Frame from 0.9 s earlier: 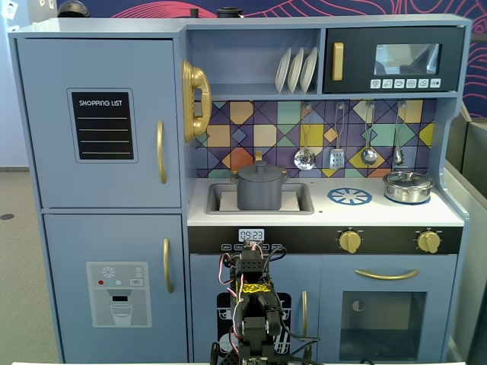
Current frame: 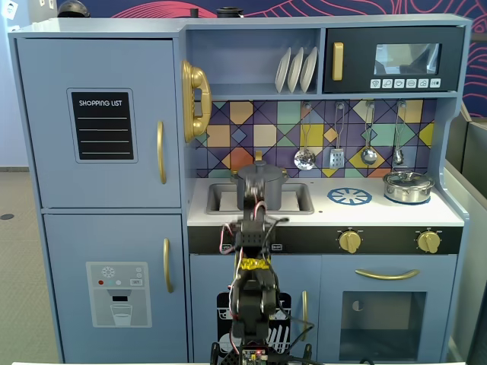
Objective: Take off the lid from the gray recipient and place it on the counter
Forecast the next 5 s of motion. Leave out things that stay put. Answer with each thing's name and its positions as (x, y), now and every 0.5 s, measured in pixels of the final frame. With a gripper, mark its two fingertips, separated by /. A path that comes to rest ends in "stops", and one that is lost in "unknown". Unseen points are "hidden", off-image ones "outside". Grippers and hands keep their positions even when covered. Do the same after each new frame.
gray pot lid: (259, 172) (259, 172) (259, 172) (259, 171) (259, 171) (272, 159) (330, 163) (342, 190) (343, 204) (343, 209) (341, 208)
black robot gripper: (253, 198)/(258, 198) (254, 177)/(268, 176) (255, 168)/(275, 167) (256, 166)/(272, 165) (256, 165)/(264, 164) (268, 152)/(275, 152) (327, 155)/(334, 157) (339, 182)/(345, 183) (340, 196)/(347, 198) (340, 202)/(349, 203) (339, 202)/(357, 204)

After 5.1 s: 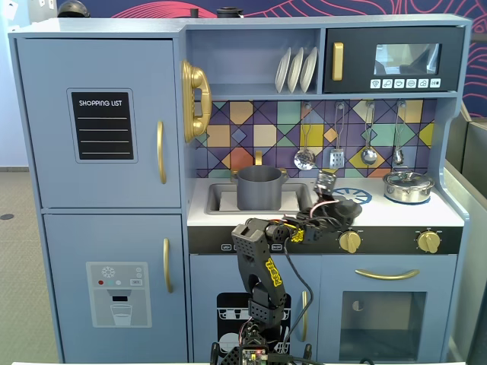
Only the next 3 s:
black robot gripper: (339, 202)/(359, 205) (326, 184)/(344, 182) (272, 190)/(286, 192) (256, 245)/(263, 245) (251, 261)/(255, 261) stops

